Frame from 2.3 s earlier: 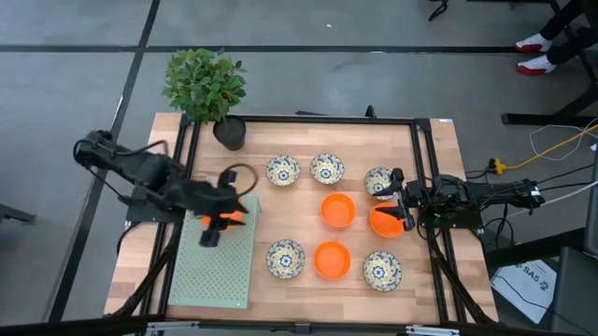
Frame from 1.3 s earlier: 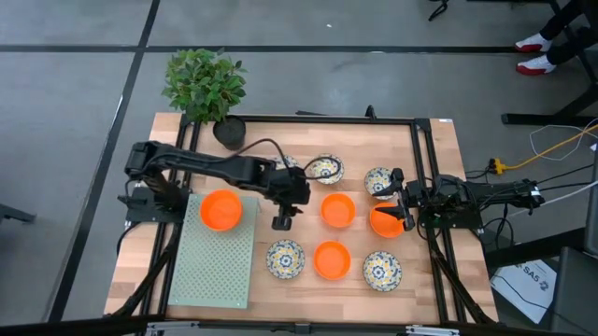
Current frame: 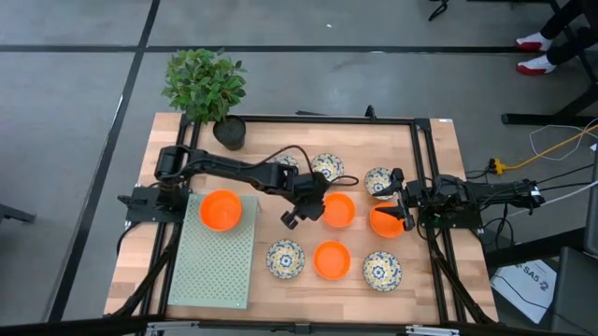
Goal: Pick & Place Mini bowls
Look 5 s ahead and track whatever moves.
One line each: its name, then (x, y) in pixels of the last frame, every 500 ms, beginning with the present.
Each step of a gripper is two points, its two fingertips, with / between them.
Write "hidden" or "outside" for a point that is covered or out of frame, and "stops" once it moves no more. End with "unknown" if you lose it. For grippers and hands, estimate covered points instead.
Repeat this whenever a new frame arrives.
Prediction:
orange mini bowl: (337, 210) (337, 210) (337, 210) (338, 209) (338, 208) (337, 203) (333, 200) (314, 198) (291, 202) (266, 201) (247, 200)
robot's left gripper: (322, 208)/(317, 214) (328, 215)/(322, 218) (326, 216)/(320, 218) (327, 214)/(320, 216) (324, 216)/(324, 216) (322, 216)/(322, 216) (322, 213)/(322, 213) (302, 214)/(302, 214) (276, 218)/(276, 218) (251, 218)/(250, 218) (233, 217)/(232, 217)

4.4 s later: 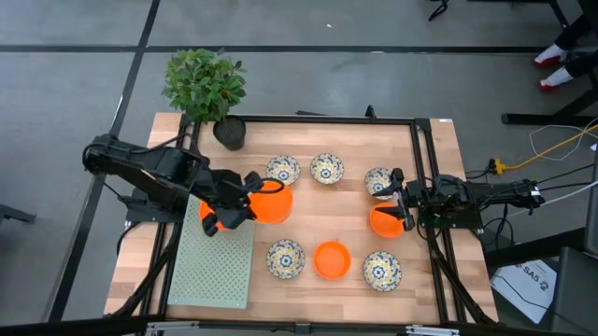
orange mini bowl: (270, 202) (251, 200) (226, 194) (218, 194) (214, 196) (217, 202) (220, 207) stops
robot's left gripper: (255, 218)/(255, 218) (236, 217)/(236, 217) (213, 212)/(213, 212) (205, 210)/(205, 210) (207, 214)/(207, 214) (208, 224)/(208, 224) (211, 226)/(211, 226) (213, 226)/(210, 230) (218, 221)/(213, 228) (237, 227)/(230, 234) (271, 222)/(265, 227)

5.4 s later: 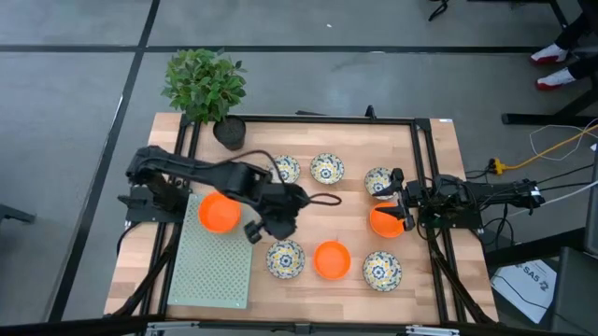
orange mini bowl: (332, 259) (332, 259) (332, 259) (332, 259) (332, 259) (332, 259) (332, 259) (334, 258) (337, 256) (339, 252) (337, 237)
robot's left gripper: (294, 226)/(288, 231) (307, 246)/(302, 250) (314, 262)/(308, 266) (321, 261)/(315, 264) (318, 268)/(312, 269) (318, 267)/(312, 268) (318, 263)/(315, 264) (316, 265)/(316, 265) (320, 265)/(320, 265) (319, 262)/(319, 262) (320, 251)/(320, 251)

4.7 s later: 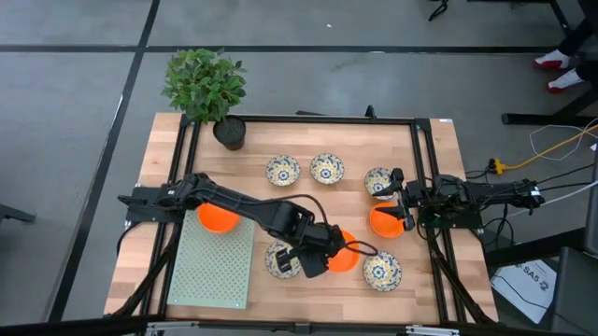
orange mini bowl: (339, 250) (336, 228) (321, 211) (304, 198) (273, 174) (247, 174) (226, 177) (209, 198) (203, 212) (212, 208) (217, 209)
robot's left gripper: (320, 260)/(320, 260) (319, 241)/(319, 241) (303, 226)/(302, 226) (287, 217)/(287, 217) (258, 194)/(258, 194) (233, 191)/(233, 191) (216, 196)/(216, 196) (193, 213)/(193, 213) (186, 225)/(186, 225) (195, 222)/(195, 222) (201, 221)/(201, 221)

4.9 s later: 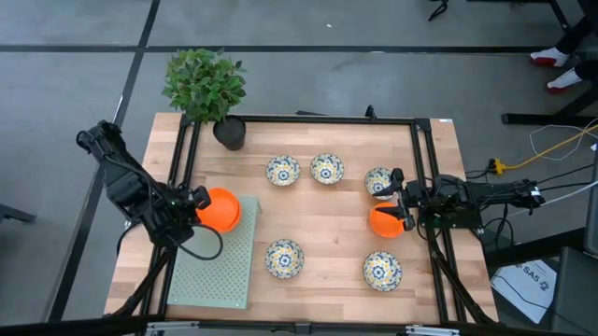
robot's left gripper: (200, 222)/(200, 222) (203, 221)/(200, 223) (201, 225)/(196, 229) (200, 224)/(198, 225) (210, 227)/(210, 228) (223, 210)/(222, 211) (274, 175)/(274, 175) (280, 144)/(280, 144) (280, 144)/(280, 144) (276, 145)/(276, 145) (281, 150)/(281, 150)
robot's right gripper: (374, 210)/(372, 197) (374, 210)/(372, 197) (374, 210)/(372, 197) (374, 210)/(372, 197) (374, 210)/(372, 197) (374, 210)/(372, 197) (374, 210)/(372, 197) (372, 201)/(372, 188) (373, 191)/(374, 179) (378, 176)/(377, 171) (367, 194)/(370, 185)

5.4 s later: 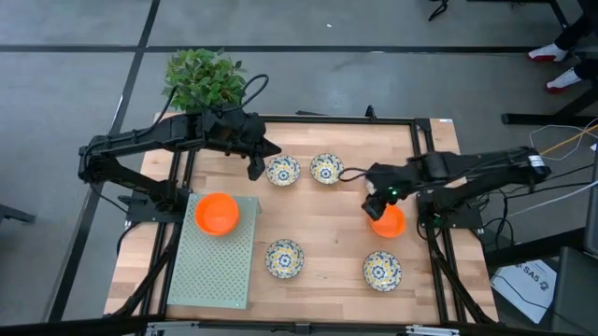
orange mini bowl: (387, 219) (387, 219) (388, 219) (388, 219) (378, 220) (355, 217) (326, 218) (308, 222) (300, 224) stops
robot's left gripper: (281, 151)/(281, 151) (281, 151)/(281, 152) (281, 152)/(281, 152) (281, 152)/(281, 152) (281, 151)/(281, 152) (285, 159)/(284, 164) (303, 184)/(297, 194) (297, 202)/(290, 208) (294, 213)/(287, 218) (292, 203)/(286, 207) (289, 209)/(281, 214)
robot's right gripper: (362, 206)/(369, 198) (366, 223)/(375, 216) (367, 228)/(376, 221) (367, 230)/(377, 223) (365, 233)/(366, 232) (350, 229)/(350, 229) (334, 232)/(334, 232) (322, 234)/(321, 234) (317, 231)/(317, 230) stops

